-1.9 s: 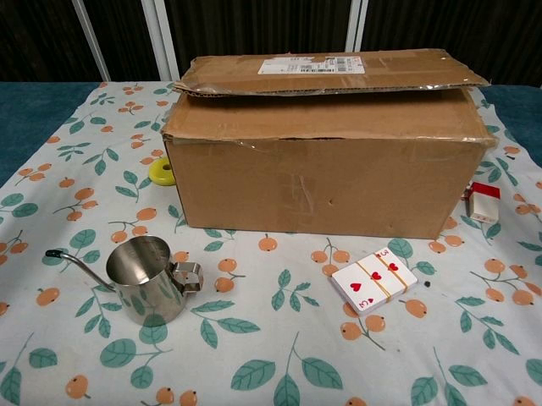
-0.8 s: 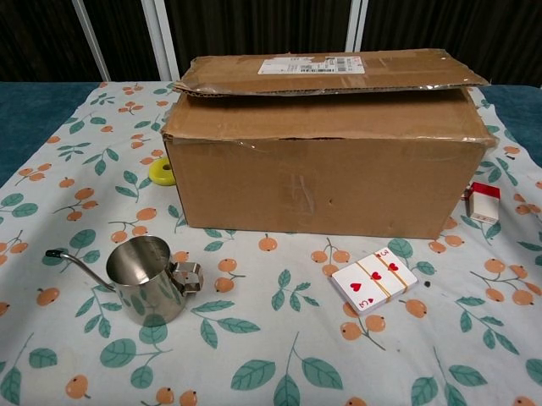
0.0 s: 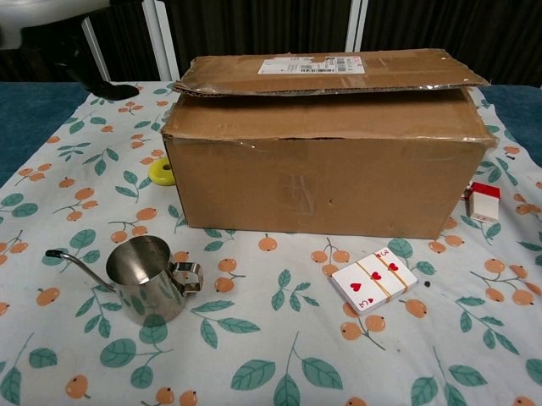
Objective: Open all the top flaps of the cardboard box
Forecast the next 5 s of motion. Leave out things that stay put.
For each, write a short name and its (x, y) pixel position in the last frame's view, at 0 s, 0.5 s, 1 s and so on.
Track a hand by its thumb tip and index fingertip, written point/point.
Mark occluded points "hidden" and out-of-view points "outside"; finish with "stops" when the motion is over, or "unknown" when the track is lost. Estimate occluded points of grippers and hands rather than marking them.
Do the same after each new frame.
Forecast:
brown cardboard box: (324, 144) (324, 144) (324, 129) (324, 123) (324, 132) (324, 143) stops
left robot hand: (135, 90)/(168, 17) (203, 96)/(242, 17) (236, 40)/(267, 0) outside outside (247, 3)/(284, 0) (186, 6)/(220, 0) outside outside outside outside

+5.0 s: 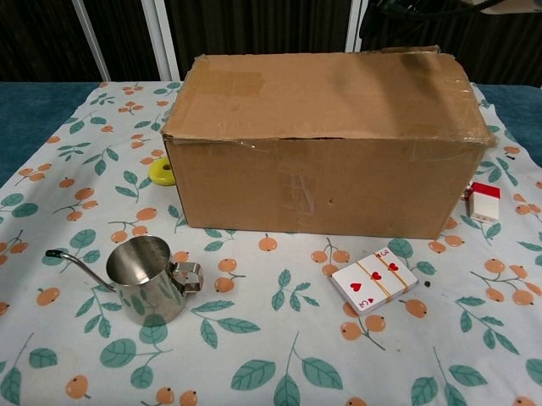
brown cardboard box: (324, 143) (324, 143) (324, 143) (324, 143) (324, 139) (326, 126) (328, 118) (329, 115) (329, 123) (332, 165) (333, 182)
right robot hand: (393, 32)/(362, 36) (395, 47)/(369, 55) (388, 47)/(362, 55) (396, 54)/(372, 59) (399, 49)/(377, 50) (389, 23)/(373, 21) outside outside outside (354, 46)/(347, 20) outside

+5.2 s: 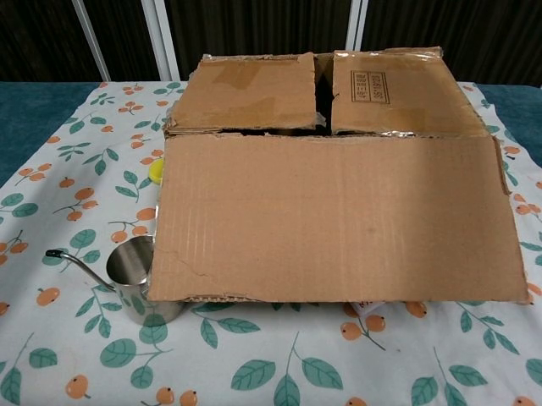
brown cardboard box: (333, 182) (333, 182) (333, 182) (333, 182) (333, 182) (332, 182) (329, 179) (329, 176) (327, 176) (321, 174) (322, 177)
left robot hand: outside outside (139, 61)/(186, 24) (283, 58)/(334, 55) (342, 94)/(357, 112) (340, 98)/(349, 122) (336, 74)/(327, 100) (332, 41)/(326, 69) outside outside outside

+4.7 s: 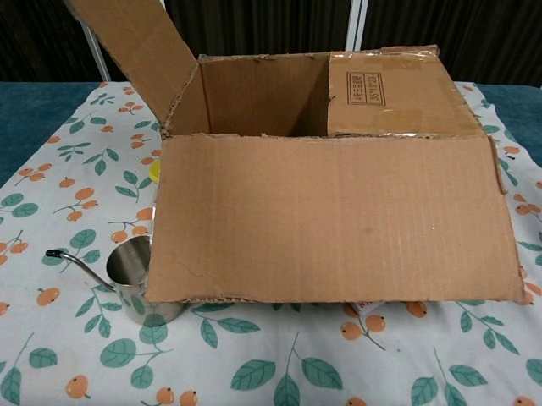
brown cardboard box: (318, 173) (324, 179) (327, 181) (327, 181) (327, 181) (327, 181) (327, 181) (327, 179) (340, 171) (354, 161) (356, 159)
right robot hand: outside outside outside (390, 14)/(346, 27) (288, 62)/(263, 77) (298, 95)/(287, 110) (325, 92)/(316, 106) (356, 55)/(340, 71) (396, 22)/(376, 33) (432, 2)/(411, 6) outside

